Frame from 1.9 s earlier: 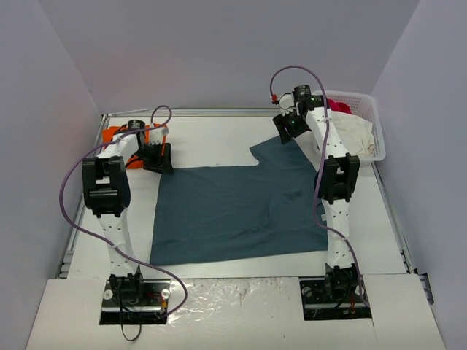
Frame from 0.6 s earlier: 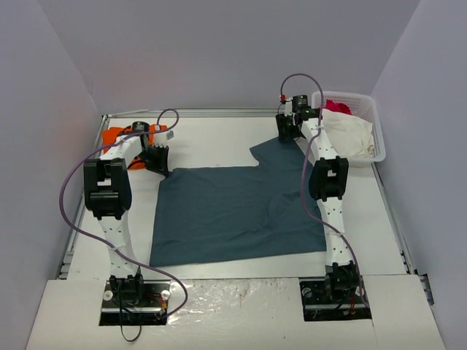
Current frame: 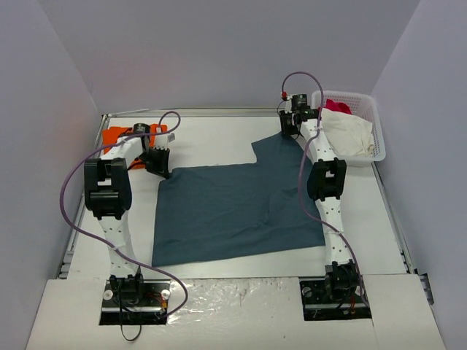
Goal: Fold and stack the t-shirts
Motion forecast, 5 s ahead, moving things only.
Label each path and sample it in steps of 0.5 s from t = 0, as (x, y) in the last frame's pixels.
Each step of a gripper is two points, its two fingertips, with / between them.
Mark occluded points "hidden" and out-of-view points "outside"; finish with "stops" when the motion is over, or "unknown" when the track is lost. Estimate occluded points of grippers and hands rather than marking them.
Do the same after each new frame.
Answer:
dark teal t-shirt: (244, 203) (245, 202) (246, 201) (246, 204) (246, 212) (245, 219) stops
left gripper: (166, 179)/(169, 177) (170, 178)/(173, 177) (166, 169)/(170, 169) (158, 176)/(161, 175) (158, 190)/(161, 188) (156, 198)/(159, 196) (156, 209)/(159, 204) (156, 219)/(160, 212) (157, 213)/(161, 208) stops
right gripper: (285, 136)/(289, 136) (286, 137)/(290, 136) (295, 128)/(298, 128) (305, 137)/(309, 137) (317, 156)/(320, 156) (320, 175)/(323, 174) (318, 191)/(327, 186) (315, 201)/(328, 193) (305, 192)/(317, 185) (291, 193)/(300, 186) (288, 198)/(296, 191)

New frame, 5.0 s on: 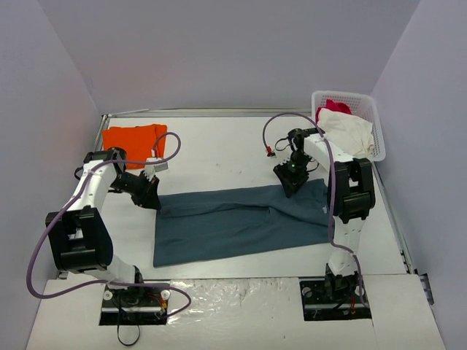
left gripper: (158, 210)/(161, 206) (158, 211)/(162, 207) (159, 210)/(162, 207) (159, 210)/(163, 206) (159, 211)/(162, 207) (158, 211)/(162, 207) (157, 212)/(161, 209) (156, 213)/(159, 210) (155, 214)/(159, 210) (153, 216)/(158, 213) (164, 215)/(168, 212)
right gripper: (287, 198)/(296, 191) (290, 204)/(299, 197) (289, 207)/(297, 200) (287, 212)/(294, 204) (287, 215)/(295, 207) (284, 211)/(292, 205) (287, 218)/(294, 212) (286, 206)/(293, 199) (290, 215)/(297, 209) (299, 233)/(304, 228) (297, 209)/(301, 204)

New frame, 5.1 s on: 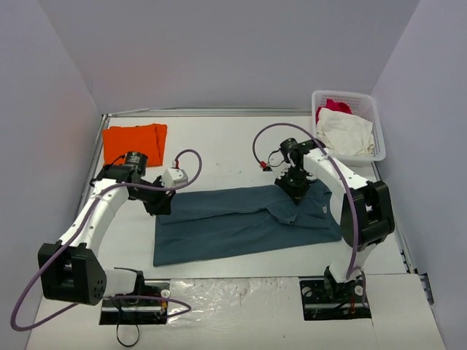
dark teal t-shirt: (245, 222) (240, 216) (232, 207) (224, 199) (222, 198) (222, 198) (223, 199) (223, 199) (223, 198) (219, 194) (216, 187)
left gripper: (166, 215)/(171, 212) (170, 212)/(175, 210) (163, 206)/(168, 205) (156, 201)/(161, 200) (152, 193)/(156, 193) (143, 195)/(147, 194) (138, 201)/(143, 200) (139, 202)/(143, 201) (153, 204)/(158, 203) (157, 199)/(162, 198) (163, 199)/(167, 199)
right gripper: (296, 204)/(301, 199) (294, 199)/(299, 194) (287, 184)/(292, 181) (280, 170)/(285, 167) (276, 165)/(281, 162) (268, 168)/(273, 164) (267, 185)/(272, 181) (272, 193)/(277, 189) (284, 191)/(288, 188) (285, 180)/(289, 178) (278, 159)/(282, 157)

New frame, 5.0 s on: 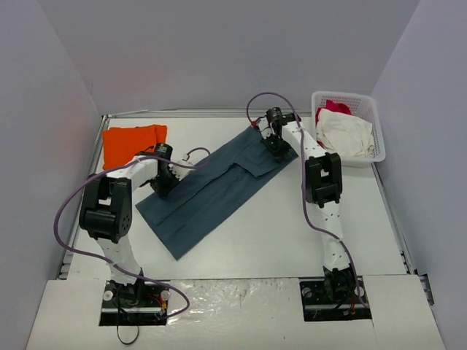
dark teal t-shirt: (215, 187) (228, 185) (247, 196) (252, 200) (255, 202) (255, 202) (255, 202) (254, 200) (254, 196) (253, 192) (251, 184)
left gripper: (161, 198)/(166, 198) (181, 208)/(185, 208) (218, 236)/(222, 236) (229, 242)/(233, 241) (214, 212)/(225, 213) (159, 175)/(175, 174) (152, 187)/(166, 186) (148, 193)/(161, 191) (146, 191)/(159, 190) (144, 190)/(156, 189) (144, 188)/(155, 187)
right gripper: (278, 160)/(282, 158) (276, 140)/(280, 139) (274, 140)/(278, 139) (264, 143)/(269, 142) (261, 135)/(268, 132) (277, 150)/(285, 146) (269, 194)/(276, 189) (264, 210)/(269, 205) (259, 203)/(264, 199) (254, 196)/(259, 193) (251, 185)/(256, 182)

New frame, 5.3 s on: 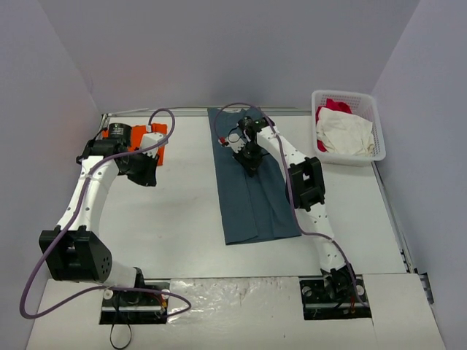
left gripper: (144, 186)/(155, 186) (144, 186)/(155, 186) (144, 186)/(155, 186) (145, 199)/(158, 192) (146, 208)/(160, 196) (160, 215)/(174, 205) (181, 231)/(201, 224) (194, 244)/(223, 239) (200, 244)/(228, 241) (202, 244)/(228, 241) (201, 240)/(221, 238)
right gripper: (250, 176)/(255, 174) (247, 174)/(252, 172) (244, 173)/(248, 170) (258, 171)/(266, 163) (292, 184)/(305, 176) (313, 196)/(329, 192) stops

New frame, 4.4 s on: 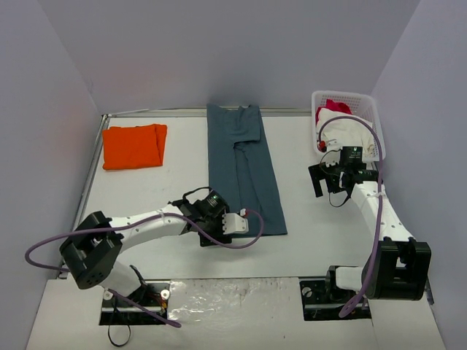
dark teal t-shirt: (243, 174) (243, 174) (243, 174) (242, 174) (241, 174) (240, 174) (240, 174) (240, 174) (239, 173) (236, 170) (236, 165)
left gripper: (202, 246)/(230, 242) (202, 241)/(223, 239) (201, 237)/(216, 236) (201, 233)/(210, 233) (206, 232)/(211, 233) (206, 231)/(211, 231) (206, 230)/(211, 231) (205, 230)/(210, 231) (204, 228)/(208, 229) (201, 224)/(206, 224) (200, 211)/(205, 211)
right gripper: (317, 197)/(333, 192) (316, 198)/(331, 192) (315, 198)/(329, 191) (308, 208)/(322, 201) (285, 226)/(304, 229) (272, 235)/(293, 237) (272, 239)/(293, 242) (273, 236)/(289, 237) (273, 229)/(283, 230) (269, 212)/(276, 214) (269, 207)/(275, 209)

